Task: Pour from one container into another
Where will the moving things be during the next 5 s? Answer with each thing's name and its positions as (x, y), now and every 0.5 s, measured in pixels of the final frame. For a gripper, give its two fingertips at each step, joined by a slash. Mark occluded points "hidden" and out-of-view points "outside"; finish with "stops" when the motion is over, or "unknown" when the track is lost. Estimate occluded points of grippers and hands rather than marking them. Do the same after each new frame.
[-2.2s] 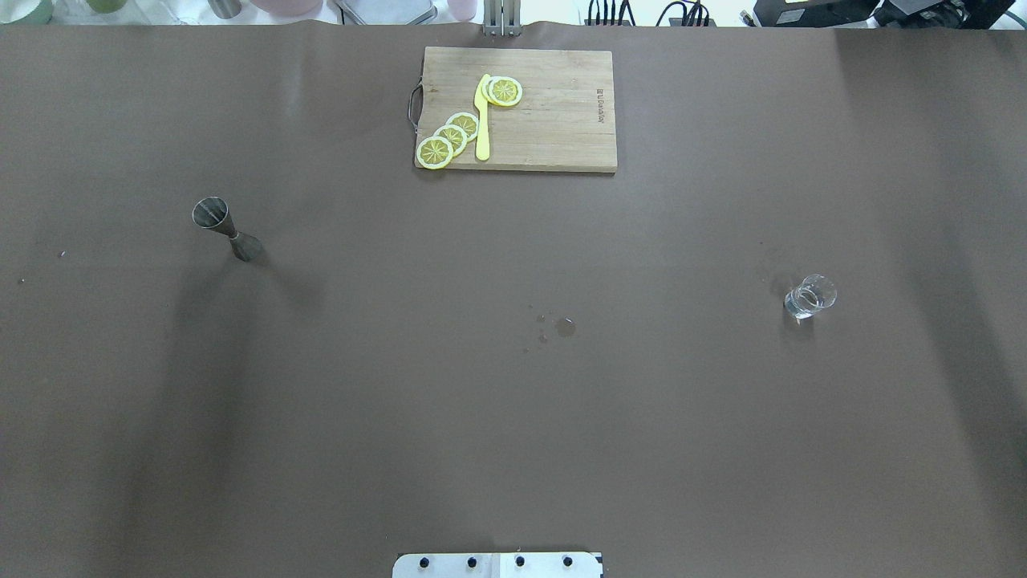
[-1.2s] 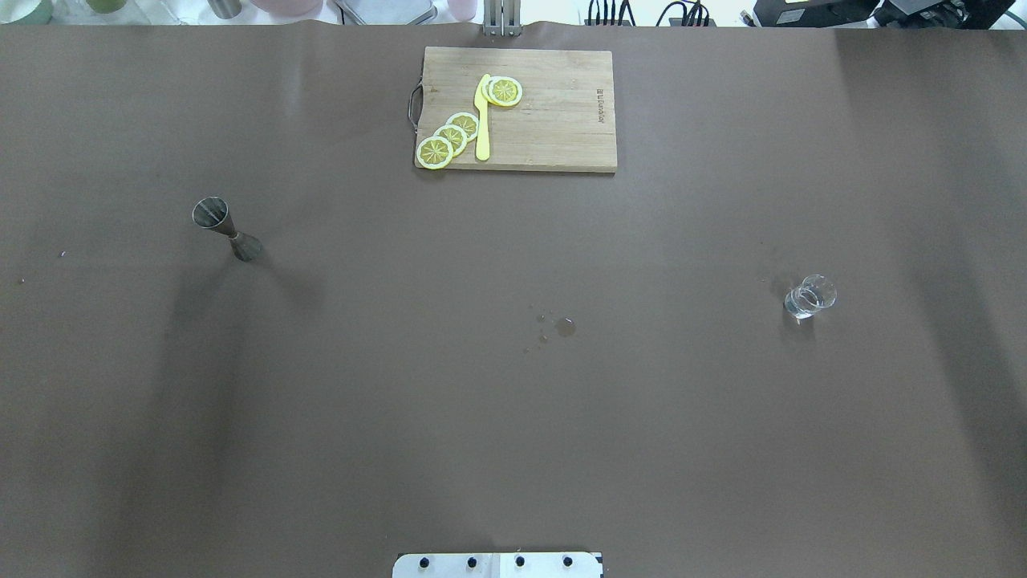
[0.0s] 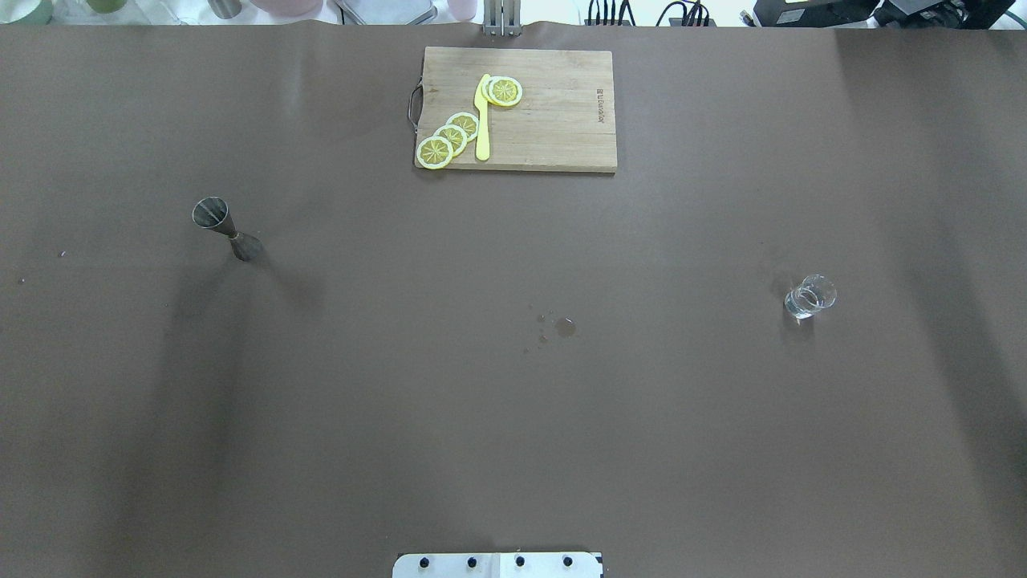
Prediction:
robot's left gripper: outside outside outside outside outside outside/(56, 286) (45, 339)/(119, 324) (48, 320)/(121, 307) (50, 302)/(124, 291) (78, 267)/(154, 266) (115, 275)/(190, 273)
robot's right gripper: outside outside outside outside (1024, 305)/outside (995, 315)/outside (971, 330)/(1015, 315) (933, 340)/(977, 320) (916, 345)/(956, 319) (894, 339)/(928, 305) (877, 332)/(905, 291)

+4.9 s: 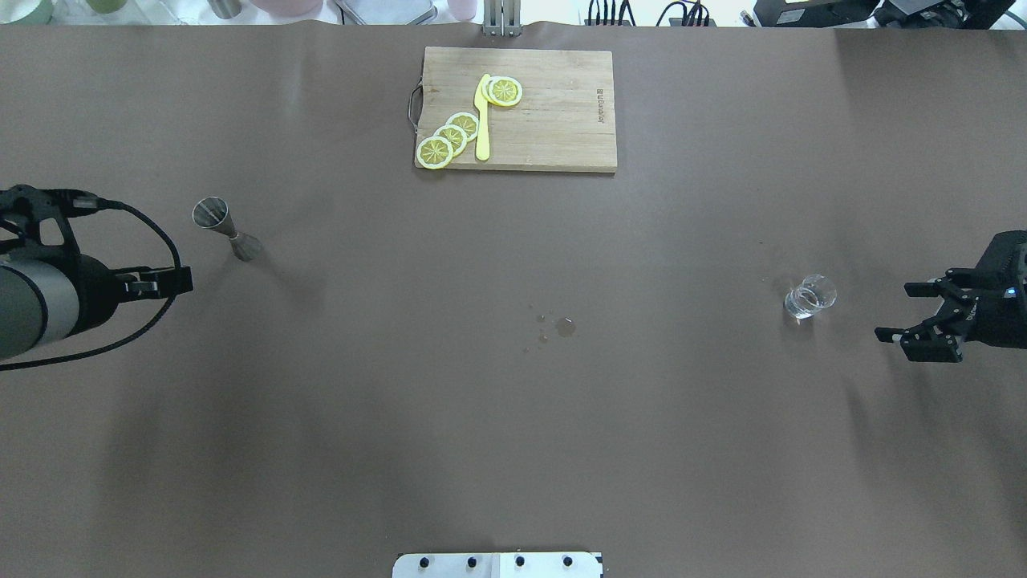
robot's left gripper: (109, 273)/(183, 271) (157, 265)/(230, 266) (178, 258)/(246, 256) (187, 266)/(252, 265) (198, 276)/(260, 275) (198, 272)/(260, 271) (189, 251)/(252, 248) (205, 238)/(266, 234) (202, 232)/(261, 227) (207, 230)/(261, 225) (217, 226)/(259, 222)
robot's right gripper: (878, 333)/(906, 292) (867, 326)/(891, 281) (858, 321)/(880, 275) (843, 322)/(863, 275) (827, 317)/(844, 268) (839, 336)/(851, 285) (849, 338)/(862, 288) (843, 332)/(856, 281) (845, 337)/(856, 284) (840, 330)/(847, 275) (845, 319)/(853, 265)

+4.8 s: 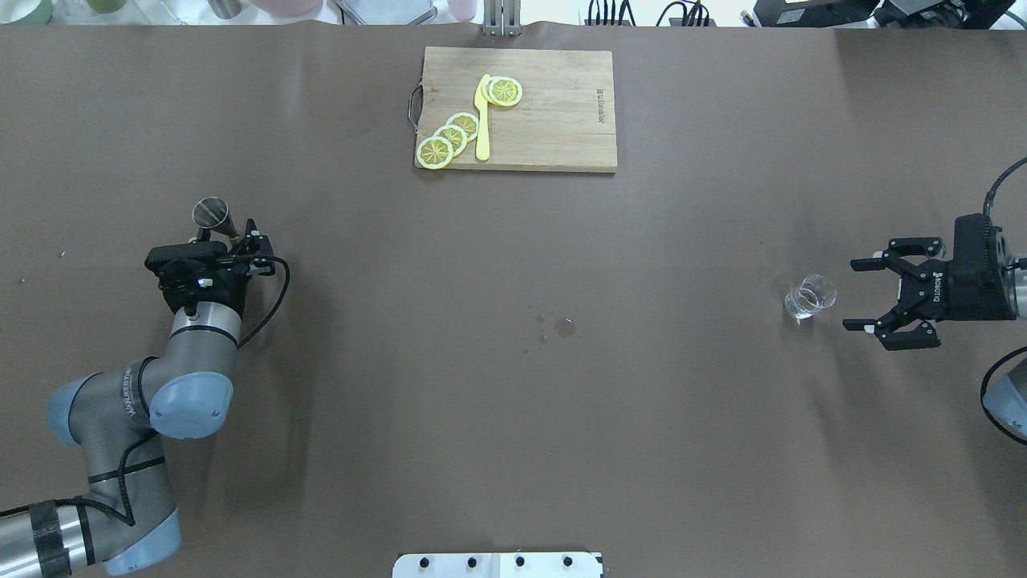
steel jigger: (226, 230) (228, 219) (226, 180) (278, 161) (321, 153) (351, 158) (357, 157) (364, 148) (390, 166) (401, 174) (394, 163)
robot's left gripper: (212, 227)/(259, 223) (236, 221)/(250, 220) (229, 179)/(243, 179) (275, 161)/(289, 164) (331, 157)/(344, 162) (365, 167)/(377, 172) (366, 163)/(378, 168) (368, 147)/(381, 152) (399, 168)/(410, 175) (414, 178)/(425, 187) (404, 166)/(414, 175)
robot's right gripper: (843, 323)/(851, 268) (840, 316)/(849, 263) (830, 317)/(840, 264) (816, 309)/(825, 258) (806, 309)/(814, 260) (803, 313)/(811, 263) (799, 316)/(807, 269) (797, 312)/(804, 273) (796, 309)/(802, 275) (795, 305)/(800, 274) (792, 300)/(797, 270)

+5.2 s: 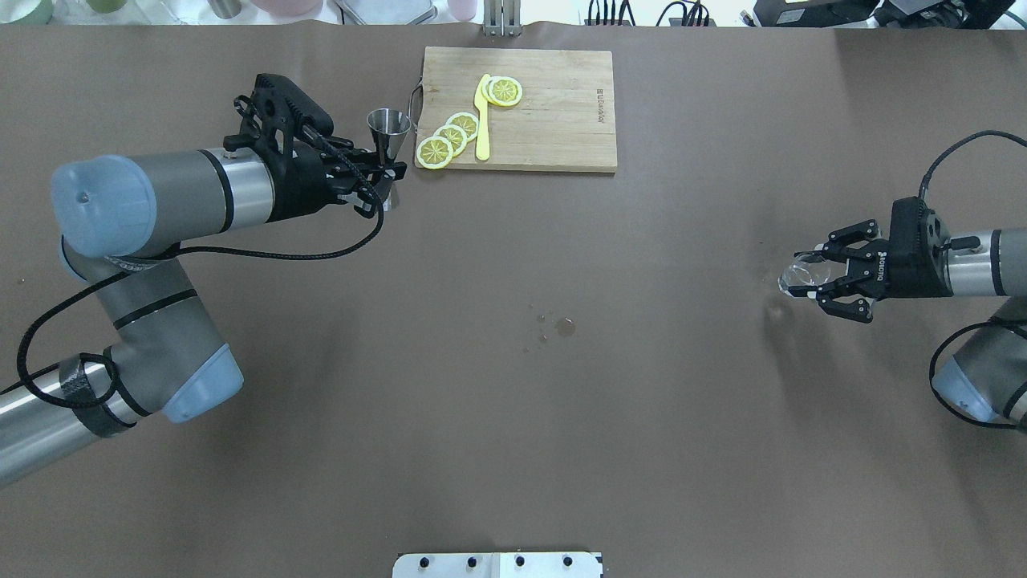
steel jigger: (388, 156) (382, 156) (384, 159) (389, 163) (400, 168) (416, 171) (431, 175) (496, 230) (510, 245) (512, 250) (508, 254)
small clear glass cup: (804, 278) (798, 248) (777, 210) (757, 191) (733, 176) (733, 175) (732, 173) (730, 172) (731, 172) (721, 181) (692, 201)
robot's left gripper: (398, 160)/(408, 169) (392, 159)/(402, 168) (393, 162)/(403, 171) (396, 167)/(406, 176) (410, 169)/(419, 178) (424, 169)/(433, 177) (447, 186)/(456, 195) (508, 239)/(516, 250) (517, 253)/(523, 266) stops
robot's right gripper: (790, 291)/(795, 261) (787, 265)/(792, 235) (763, 227)/(768, 196) (735, 203)/(740, 172) (717, 194)/(723, 162) (715, 191)/(721, 159) (715, 191)/(721, 159) (716, 190)/(721, 158) (716, 190)/(721, 156) (710, 199)/(713, 162) (680, 228)/(678, 189)

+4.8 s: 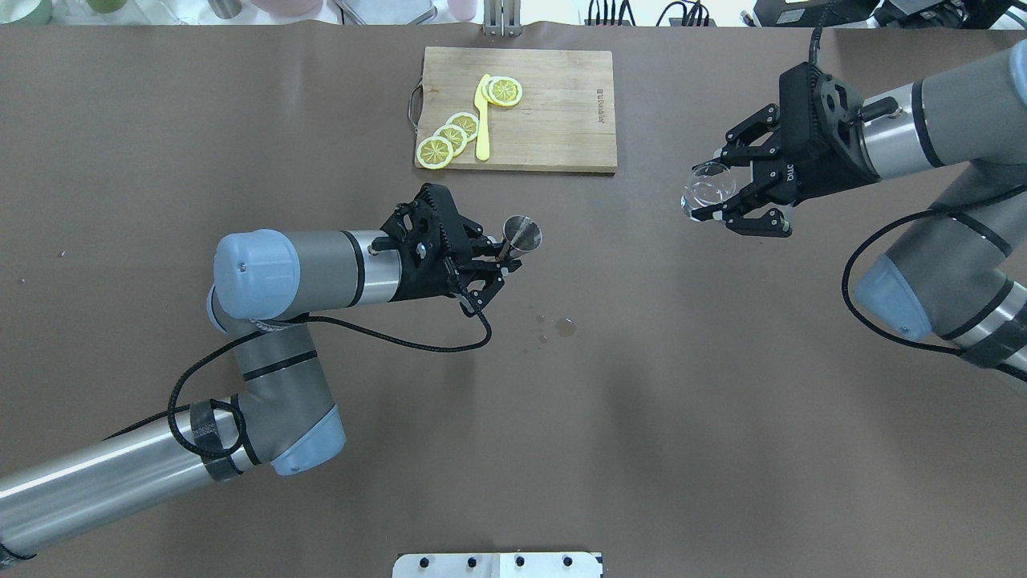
steel jigger: (512, 249) (501, 262) (490, 275) (489, 278) (498, 272) stops
small clear glass cup: (708, 193) (667, 213) (626, 234) (603, 242) (596, 240) (582, 240) (567, 241) (558, 241) (549, 241) (543, 238) (544, 234)
robot's left gripper: (517, 251)/(523, 264) (514, 254)/(519, 268) (495, 279)/(500, 293) (496, 281)/(500, 294) (507, 275)/(511, 288) stops
robot's right gripper: (694, 215)/(694, 177) (653, 248)/(649, 208) (609, 267)/(602, 227) (595, 270)/(587, 230) (592, 268)/(584, 228) (580, 265)/(571, 226) (566, 268)/(557, 228) (552, 268)/(543, 229) stops

